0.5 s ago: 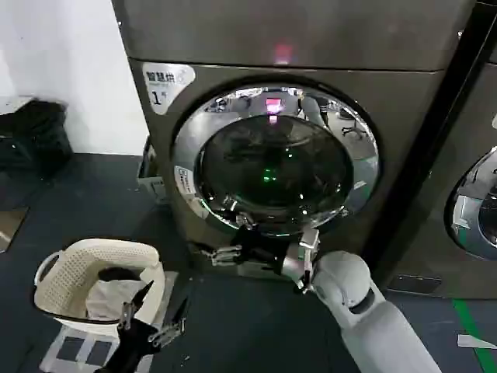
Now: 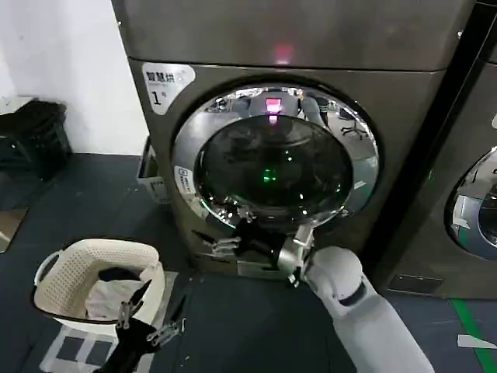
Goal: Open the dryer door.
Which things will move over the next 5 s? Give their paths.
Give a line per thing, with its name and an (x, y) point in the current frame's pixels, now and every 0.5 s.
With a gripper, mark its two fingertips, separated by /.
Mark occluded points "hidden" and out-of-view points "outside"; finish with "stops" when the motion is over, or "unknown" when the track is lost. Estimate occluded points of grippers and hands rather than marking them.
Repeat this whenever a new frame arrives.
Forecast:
round chrome-rimmed dryer door: (276, 160) (276, 160) (276, 160) (276, 160) (275, 162) (273, 172) (274, 187) (275, 202) (280, 218) (291, 234) (305, 250)
left gripper: (151, 280)/(186, 295) (150, 280)/(184, 296) (148, 281)/(183, 297) (148, 283)/(182, 298) (138, 279)/(172, 292) (116, 267)/(152, 277) (112, 246)/(145, 257) (108, 225)/(139, 236) (126, 209)/(152, 223) (187, 208)/(211, 227) (240, 225)/(262, 252)
right gripper: (192, 231)/(217, 204) (190, 220)/(212, 196) (188, 210)/(206, 188) (180, 204)/(198, 183) (173, 208)/(192, 186) (174, 235)/(190, 207) (191, 271)/(199, 235) (207, 308)/(208, 263) (247, 333)/(242, 284) (336, 300)/(347, 267) outside

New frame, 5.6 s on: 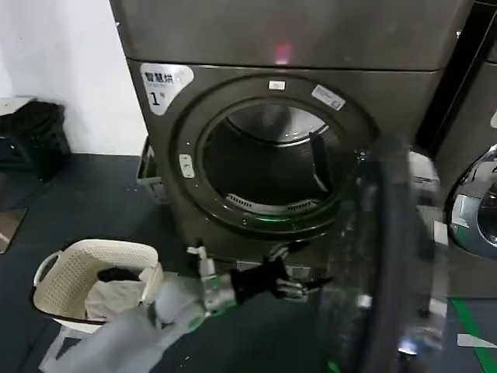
round chrome-rimmed dryer door: (384, 262) (418, 251) (451, 239) (461, 226) stops
left gripper: (309, 243)/(332, 279) (353, 230)/(376, 267) (397, 216)/(419, 256) (411, 206)/(433, 241) (386, 196)/(407, 231) (316, 198)/(335, 234) (233, 213)/(247, 249) (160, 235)/(163, 270) (105, 247)/(96, 282) (85, 246)/(73, 280) (83, 249)/(69, 283)

